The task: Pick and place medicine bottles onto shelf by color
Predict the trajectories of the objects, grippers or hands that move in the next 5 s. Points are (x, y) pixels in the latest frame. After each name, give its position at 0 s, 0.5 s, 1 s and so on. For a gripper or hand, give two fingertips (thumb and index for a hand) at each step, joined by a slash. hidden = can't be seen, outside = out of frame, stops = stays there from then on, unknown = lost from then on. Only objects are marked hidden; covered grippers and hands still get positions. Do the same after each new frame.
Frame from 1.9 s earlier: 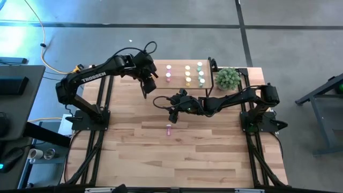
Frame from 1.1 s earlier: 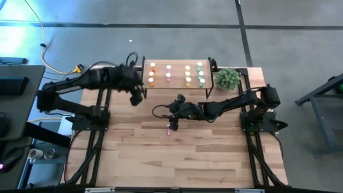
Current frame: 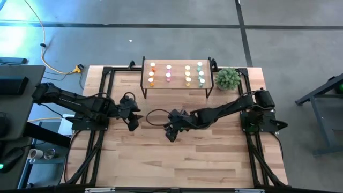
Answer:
robot's left gripper: (141, 111)/(143, 116) (141, 112)/(142, 117) (139, 110)/(141, 116) (138, 108)/(140, 114) (138, 108)/(140, 113) (139, 111)/(140, 117) (142, 111)/(142, 117) (144, 110)/(144, 117) (148, 111)/(146, 121) (153, 113)/(151, 123) (153, 114)/(152, 122)
robot's right gripper: (165, 130)/(169, 124) (155, 139)/(158, 132) (163, 133)/(169, 128) (165, 134)/(172, 130) (168, 134)/(173, 131) (168, 132)/(170, 130) (163, 126)/(165, 124) (159, 125)/(161, 122) (157, 123)/(159, 120) (156, 123)/(157, 120) (155, 121)/(156, 118)

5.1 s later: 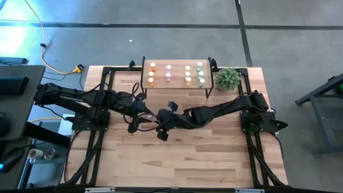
pink medicine bottle with white cap: (152, 118) (152, 118) (152, 116) (151, 107) (153, 91) (160, 85) (164, 83) (165, 80) stops
robot's left gripper: (153, 115)/(152, 122) (153, 116)/(152, 120) (153, 115)/(152, 120) (150, 107)/(150, 112) (151, 86)/(152, 90) (160, 83)/(160, 87) (165, 82)/(164, 86) stops
robot's right gripper: (155, 121)/(156, 118) (155, 121)/(156, 117) (154, 121)/(157, 115) (163, 105)/(167, 97) (173, 86)/(179, 79) (186, 79)/(192, 73) (188, 77)/(194, 72) (192, 73)/(198, 68) (195, 68)/(202, 63) stops

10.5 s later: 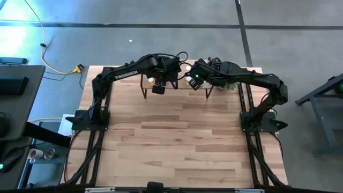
robot's left gripper: (164, 75)/(163, 80) (159, 73)/(159, 78) (158, 66)/(158, 72) (160, 68)/(160, 74) (160, 70)/(161, 75) (161, 72)/(162, 77) (162, 73)/(162, 78) (158, 74)/(158, 79) (156, 77)/(157, 82) (148, 85)/(149, 91) (139, 99)/(140, 104)
robot's right gripper: (197, 74)/(203, 69) (197, 74)/(203, 69) (198, 74)/(204, 69) (198, 74)/(204, 69) (198, 74)/(204, 69) (198, 74)/(204, 69) (198, 74)/(204, 69) (199, 75)/(205, 70) (198, 85)/(203, 79) (200, 102)/(203, 95) (201, 110)/(202, 102)

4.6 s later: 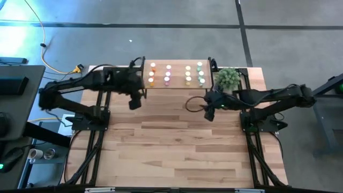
human hand: outside outside outside outside outside outside outside outside (0, 167)/(8, 160) (0, 165)/(9, 157) (0, 161)/(10, 153)
robot's left gripper: (145, 88)/(146, 93) (138, 101)/(139, 106) (137, 108)/(138, 113) (136, 107)/(136, 112) stops
robot's right gripper: (199, 104)/(202, 97) (203, 110)/(204, 102) (206, 112)/(206, 105) (210, 112)/(210, 105) (213, 112)/(213, 105) stops

